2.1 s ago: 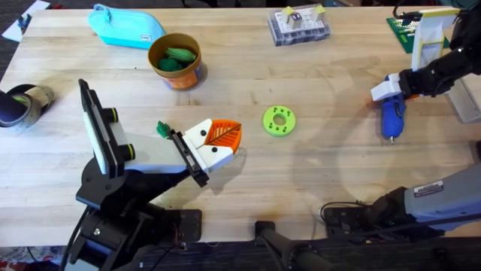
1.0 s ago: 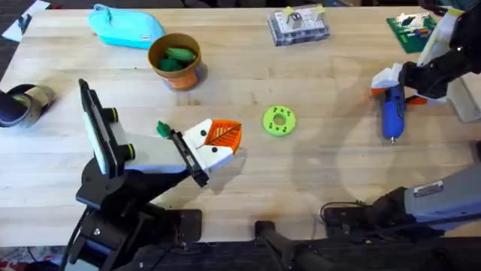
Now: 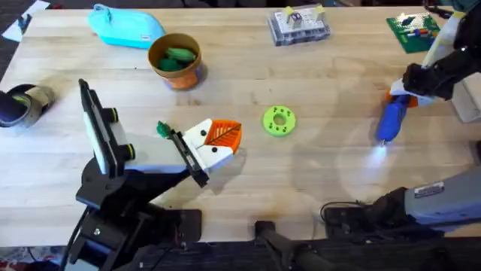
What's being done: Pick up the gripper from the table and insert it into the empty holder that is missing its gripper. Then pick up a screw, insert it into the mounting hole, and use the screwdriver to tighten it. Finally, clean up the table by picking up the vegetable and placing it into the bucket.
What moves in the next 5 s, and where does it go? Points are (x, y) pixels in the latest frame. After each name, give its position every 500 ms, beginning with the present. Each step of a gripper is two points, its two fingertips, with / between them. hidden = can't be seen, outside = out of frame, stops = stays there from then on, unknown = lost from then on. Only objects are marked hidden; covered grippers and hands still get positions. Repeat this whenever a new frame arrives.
blue electric screwdriver: (398, 104) (461, 49) (389, 38) (309, 35) (229, 33) (197, 34) (195, 39) (193, 45) (194, 47) (196, 44) (199, 41)
robot's right gripper: (396, 100)/(396, 100) (469, 28)/(469, 28) (390, 8)/(390, 8) outside outside (176, 10)/(176, 10) (174, 20)/(174, 20) (173, 23)/(173, 23) (174, 33)/(174, 33) (172, 20)/(172, 20) (181, 17)/(181, 17)

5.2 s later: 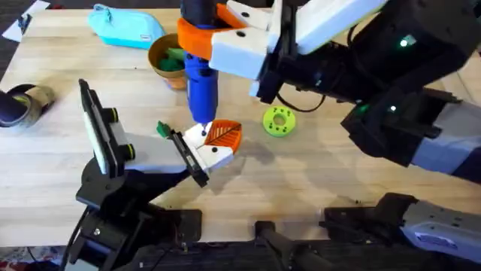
blue electric screwdriver: (200, 40) (200, 40) (199, 42) (196, 48) (193, 49) (193, 49) (192, 51) (192, 53) (191, 55) (212, 30) (271, 39)
robot's right gripper: (181, 19)/(181, 19) (181, 20)/(181, 20) (180, 23)/(180, 23) (176, 30)/(176, 30) (174, 26)/(174, 26) (176, 23)/(176, 23) (172, 34)/(172, 34) (173, 37)/(173, 37) (171, 40)/(171, 40) outside (252, 15)/(252, 15)

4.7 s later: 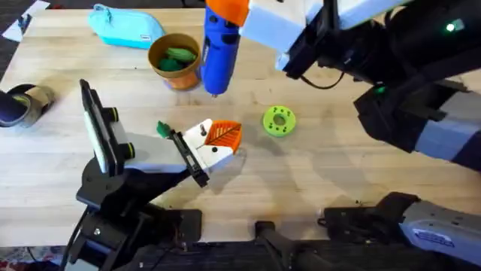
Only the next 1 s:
blue electric screwdriver: (225, 14) (301, 56) (331, 92)
robot's right gripper: outside (294, 40)/(294, 40) (305, 85)/(307, 82)

